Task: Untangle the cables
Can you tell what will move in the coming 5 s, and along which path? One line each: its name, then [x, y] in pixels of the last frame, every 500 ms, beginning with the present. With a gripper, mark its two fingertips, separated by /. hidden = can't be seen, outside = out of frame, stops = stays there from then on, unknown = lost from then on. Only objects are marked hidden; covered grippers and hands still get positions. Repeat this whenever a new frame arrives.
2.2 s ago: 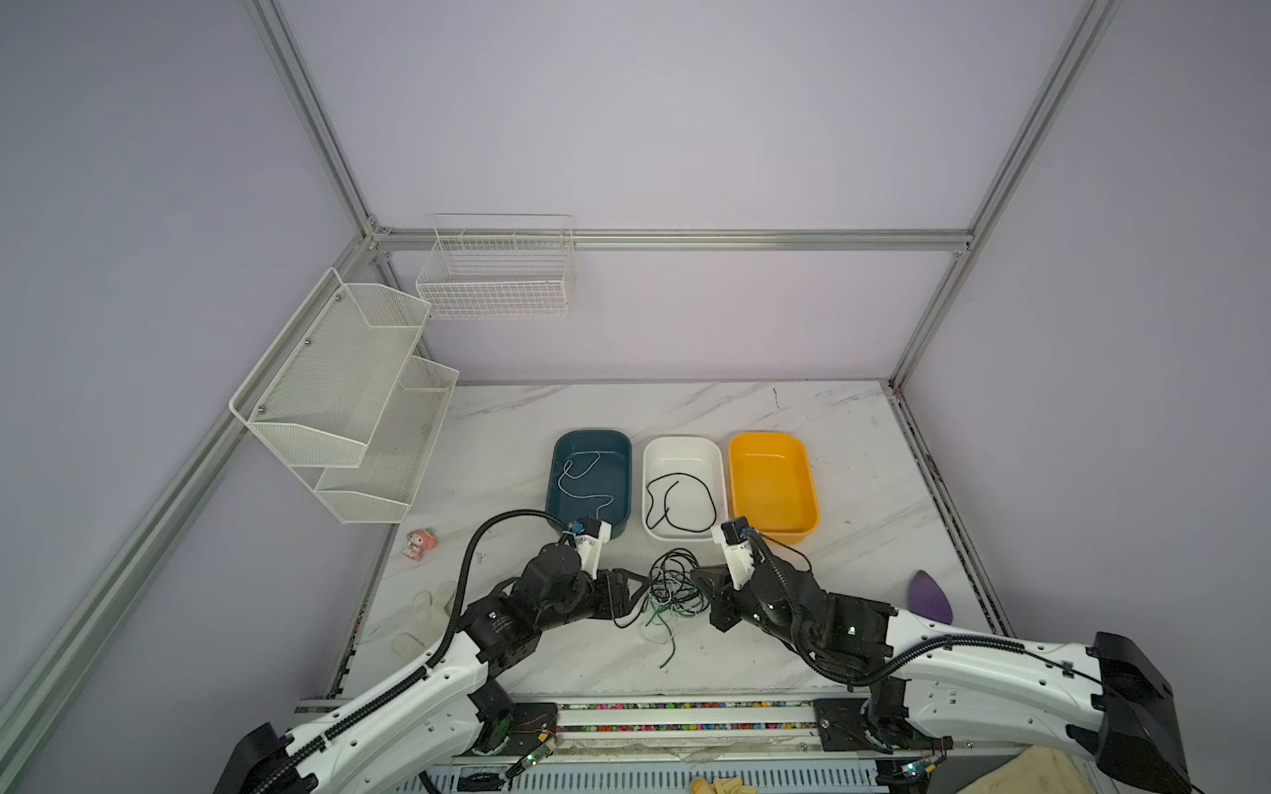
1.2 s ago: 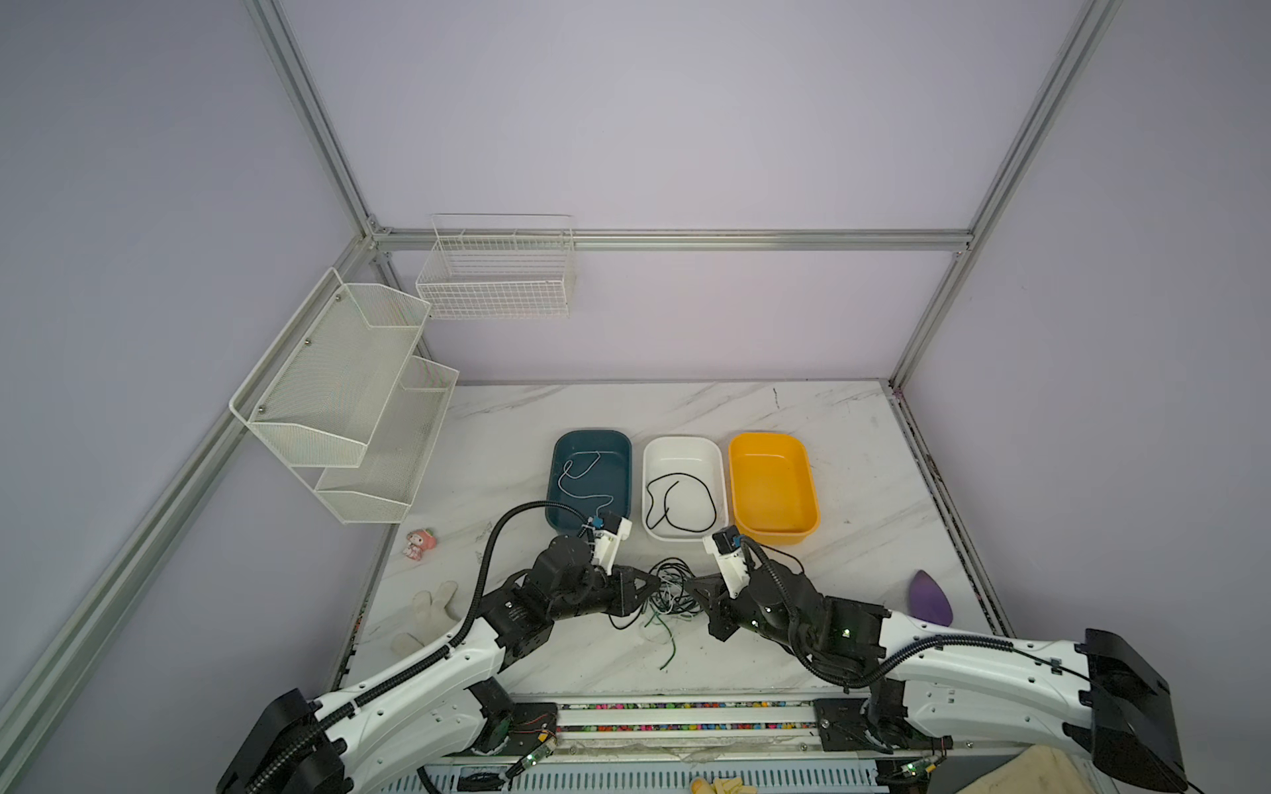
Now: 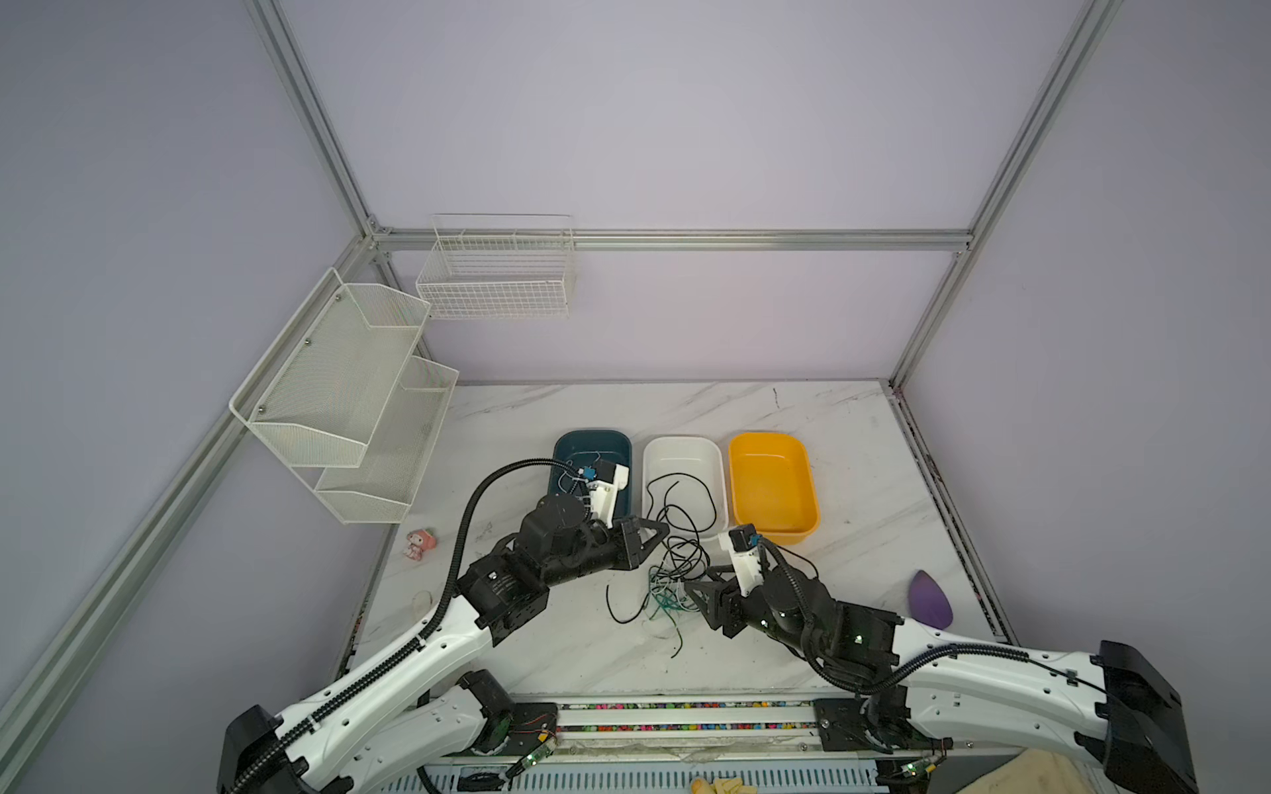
black cable: [677, 552] [677, 529] [676, 507] [675, 488] [672, 464] [681, 464] [680, 464] [680, 468] [695, 486] [715, 504] [723, 501]
robot's left gripper: [667, 529]/[668, 529] [675, 492]/[676, 492] [683, 461]/[684, 461] [678, 438]/[679, 438] [670, 403]/[670, 403] [683, 409]/[683, 409] [678, 410]/[679, 410] [672, 419]/[673, 419] [664, 463]/[666, 463] [658, 507]/[678, 506] [607, 517]/[655, 520]
robot's right gripper: [686, 585]/[707, 571] [685, 581]/[707, 568] [670, 584]/[692, 572] [666, 576]/[687, 565] [681, 573]/[702, 562] [699, 521]/[726, 504] [687, 503]/[720, 486] [691, 481]/[704, 475] [735, 470]/[738, 469] [759, 456]/[762, 456] [765, 436]/[768, 435]

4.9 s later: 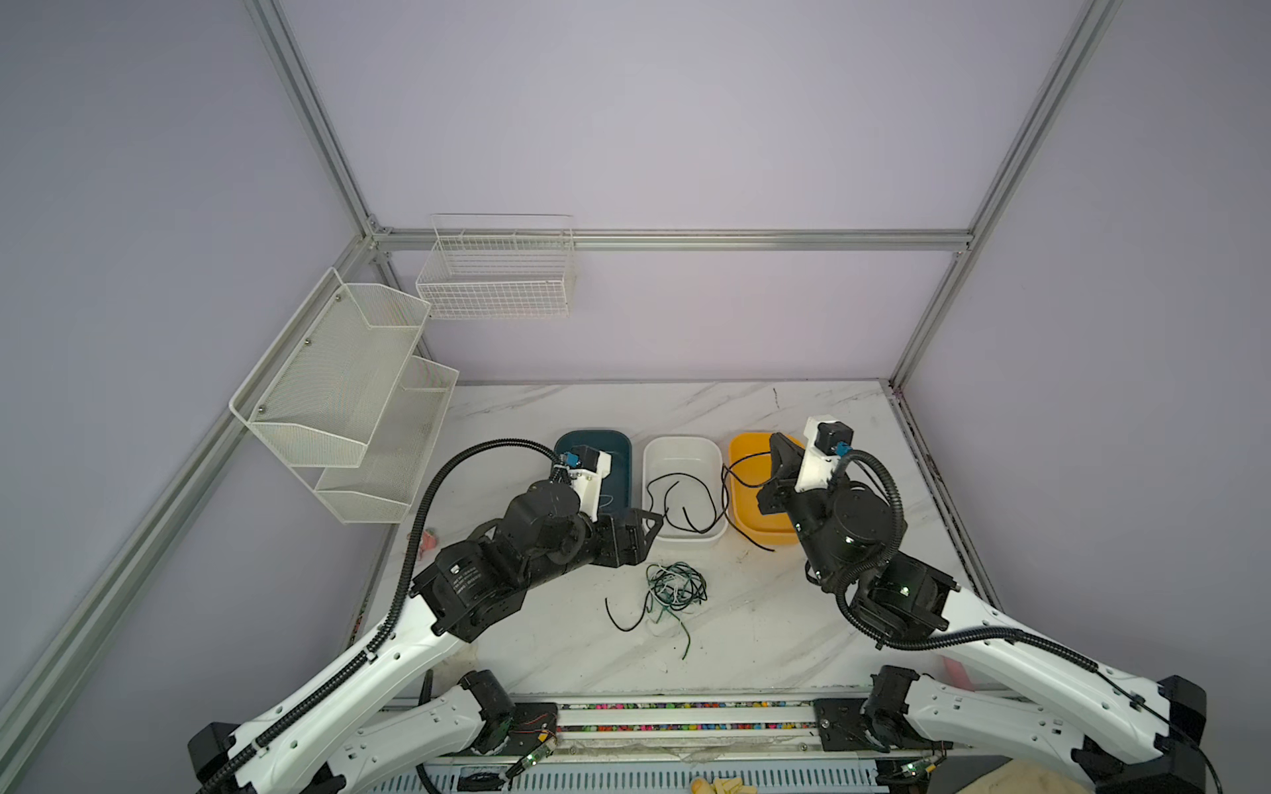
black cable: [727, 502] [697, 492] [680, 496] [673, 498] [674, 498] [677, 498] [677, 499] [677, 500] [678, 503] stops
robot's left gripper: [619, 517]/[662, 520] [555, 504]/[614, 514] [519, 495]/[580, 503] [508, 496]/[570, 500] [509, 495]/[572, 500] [512, 495]/[574, 501] [515, 495]/[576, 501] [516, 496]/[577, 502] [516, 496]/[577, 502] [516, 496]/[577, 502] [527, 500]/[586, 509]
robot's right gripper: [771, 437]/[773, 437] [731, 432]/[733, 432] [703, 446]/[706, 445] [697, 460]/[699, 459] [700, 461]/[702, 460] [703, 460]/[712, 459] [701, 459]/[716, 456] [673, 462]/[689, 461] [668, 491]/[681, 492] [663, 490]/[676, 490] [675, 481]/[694, 477]

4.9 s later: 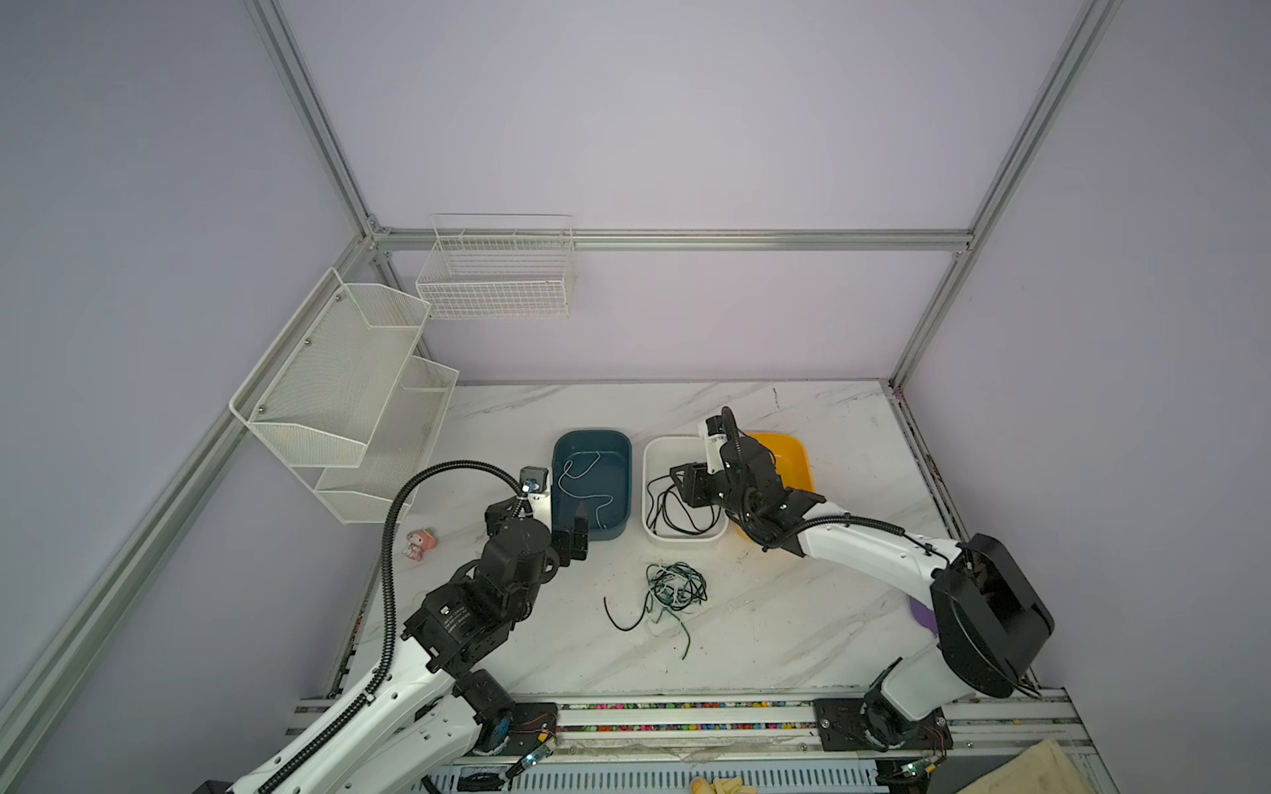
black cable: [667, 592] [667, 592] [667, 592] [667, 592] [669, 590] [672, 572] [681, 554] [689, 539] [693, 526] stops
black cable: [677, 586] [677, 586] [677, 586] [677, 586] [679, 584] [680, 577] [691, 568] [698, 556] [696, 557] [691, 570] [689, 566]
green cable: [673, 595] [673, 595] [673, 595] [673, 595] [675, 595] [674, 592] [688, 575] [697, 561] [696, 564] [689, 576] [689, 572]
thin white cable: [669, 607] [669, 607] [669, 607] [669, 607] [669, 607] [670, 600] [684, 580] [694, 565] [693, 567] stops
robot's left gripper: [522, 497]/[582, 505] [539, 505]/[596, 519] [542, 506]/[599, 520] [543, 507]/[599, 521] [544, 508]/[600, 522] [555, 521]/[609, 536] [590, 530]/[640, 536] [638, 545]/[678, 552] [637, 573]/[673, 572] [640, 574]/[664, 563] [655, 581]/[676, 571]
robot's right gripper: [669, 473]/[687, 470] [688, 547]/[705, 539] [698, 573]/[714, 566] [698, 586]/[710, 580] [700, 582]/[703, 581] [705, 547]/[706, 546] [711, 529]/[713, 528] [711, 515]/[713, 514] [726, 501]/[727, 500] [722, 508]/[723, 507] [717, 491]/[718, 490]

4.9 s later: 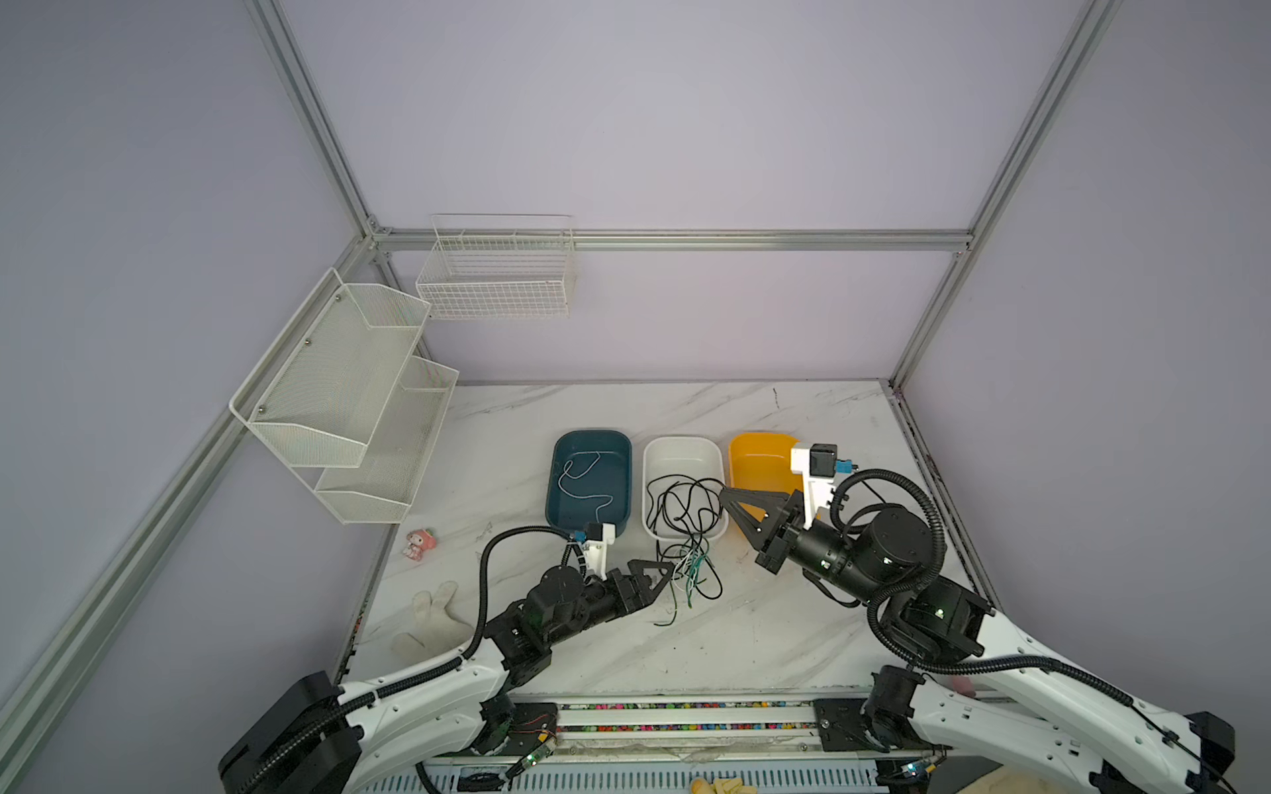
black cable: [693, 520] [690, 517] [683, 519] [687, 517] [712, 509] [730, 493] [725, 473] [706, 476] [687, 480] [684, 487] [680, 490]
black cable: [689, 566] [691, 567] [687, 568] [691, 571] [675, 568] [649, 568] stops
green cable: [689, 572] [691, 575] [688, 577] [689, 581] [682, 584] [667, 593] [665, 605] stops
thin white cable: [687, 574] [687, 577] [684, 579] [686, 581] [680, 585] [664, 592] stops
robot's left gripper: [651, 579]/[674, 568] [662, 583]/[678, 575] [668, 581]/[681, 575] [677, 579]/[679, 577] [665, 584]/[666, 584] [633, 597]/[633, 597] [621, 609]/[622, 608] stops
robot's right gripper: [720, 496]/[721, 495] [717, 489]/[718, 488] [707, 494]/[708, 493] [710, 493]/[711, 492] [739, 475]/[740, 475] [773, 460]/[774, 460] [748, 457]/[750, 457] [693, 466]/[695, 465] [697, 449]/[699, 449] [703, 469]/[705, 469] [697, 488]/[699, 488]

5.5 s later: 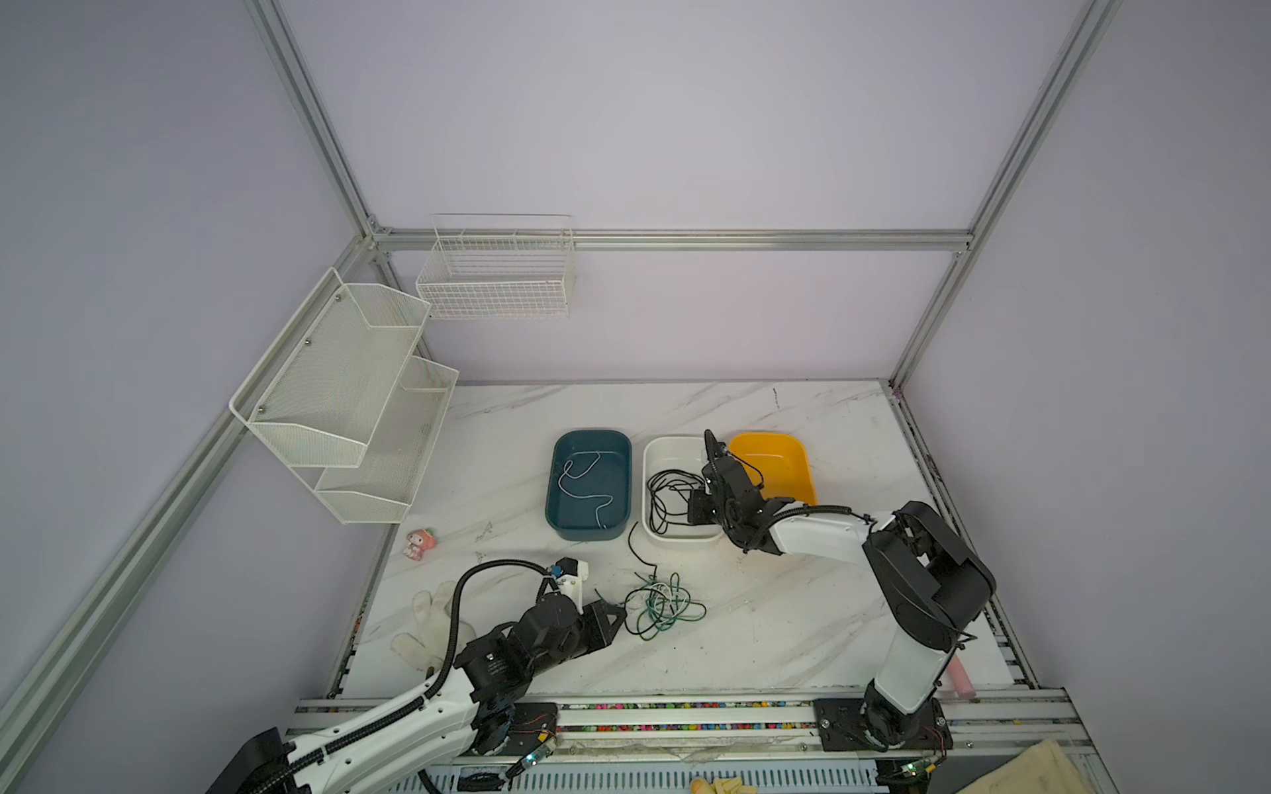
black cable: [641, 570] [641, 570] [648, 569] [654, 567] [657, 564] [656, 564] [660, 560] [665, 555] [670, 552] stops
thin white cable: [661, 599] [661, 599] [663, 599] [665, 599] [664, 594] [662, 592] [661, 587] [660, 582] [660, 577] [663, 572] [669, 568]
robot's left gripper: [624, 613]/[625, 613] [625, 612]/[626, 612] [627, 610]/[628, 610] [643, 588]/[644, 588] [648, 573]/[649, 573] [648, 569]/[649, 568] [650, 559]/[651, 559] [652, 551]/[653, 550] [658, 539]/[658, 539] [653, 534]/[654, 534] [657, 526]/[657, 525]
robot's right gripper: [693, 496]/[695, 496] [691, 485]/[705, 484] [693, 501]/[710, 498] [681, 572]/[695, 562] [685, 573]/[699, 565] [682, 584]/[693, 577] [676, 589]/[686, 583] [674, 601]/[686, 590] [655, 607]/[670, 597] [656, 587]/[672, 581] [668, 572]/[684, 565]

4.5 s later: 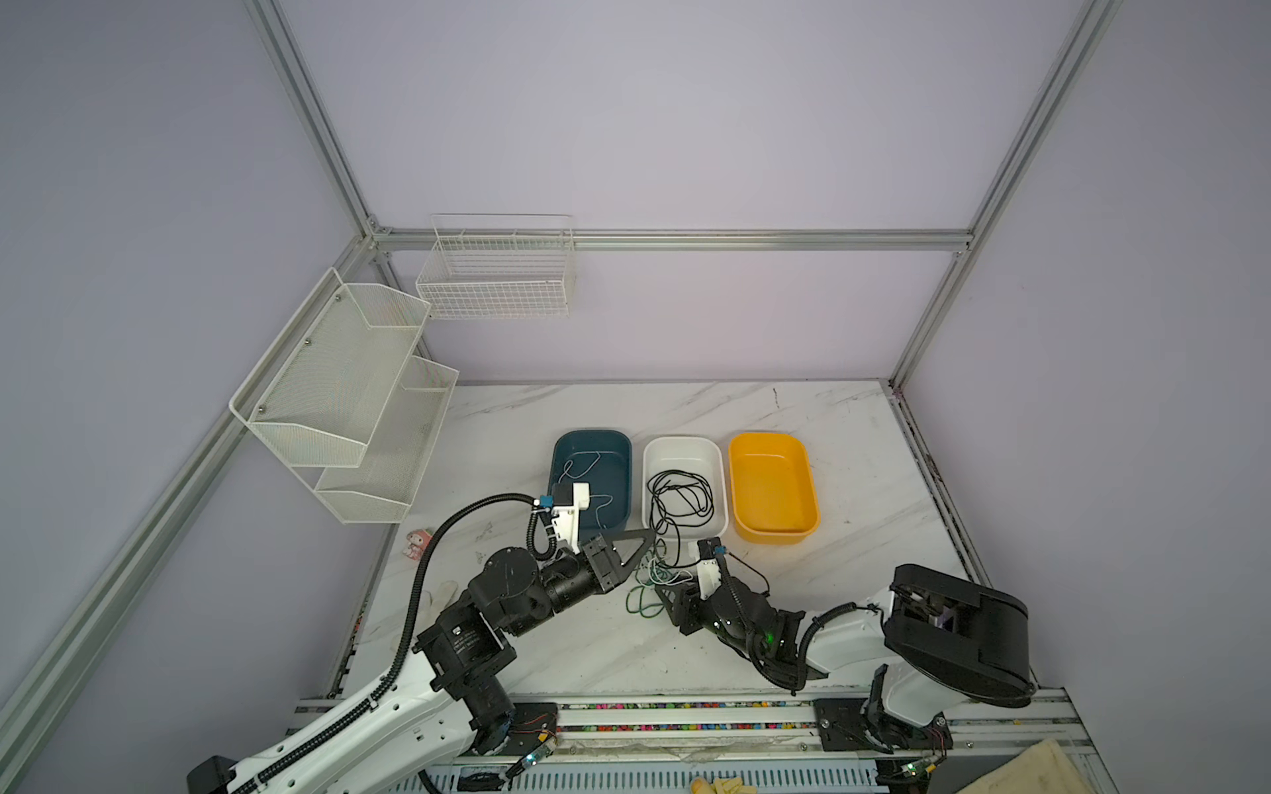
black cable: [673, 554] [679, 550] [679, 550] [675, 554] [701, 564] [703, 571] [703, 574] [703, 574] [701, 578] [693, 588] [679, 605]
green cable: [653, 590] [653, 597] [653, 599] [653, 599] [665, 599] [668, 599] [673, 599] [675, 596] [675, 595] [680, 595] [705, 590]
thin white cable: [663, 572] [669, 568] [667, 564] [667, 568] [677, 588] [677, 588] [679, 588] [681, 586] [681, 586] [688, 579] [711, 562]
robot's left gripper: [653, 534]/[654, 534] [657, 526]/[657, 525] [665, 530]/[665, 530] [652, 519]/[652, 519] [633, 476]/[633, 476] [662, 542]/[664, 542] [671, 585]/[683, 580] [660, 608]/[674, 599] [669, 604]/[679, 597] [671, 600]/[672, 599] [639, 620]/[640, 619]
robot's right gripper: [656, 587]/[672, 581] [668, 572]/[684, 565] [663, 557]/[680, 551] [673, 557]/[675, 556] [688, 578]/[692, 576] [695, 568]/[696, 568] [694, 571]/[696, 571] [695, 569]/[696, 568] [692, 570]/[693, 569] [702, 563]/[703, 563] [726, 536]/[727, 535]

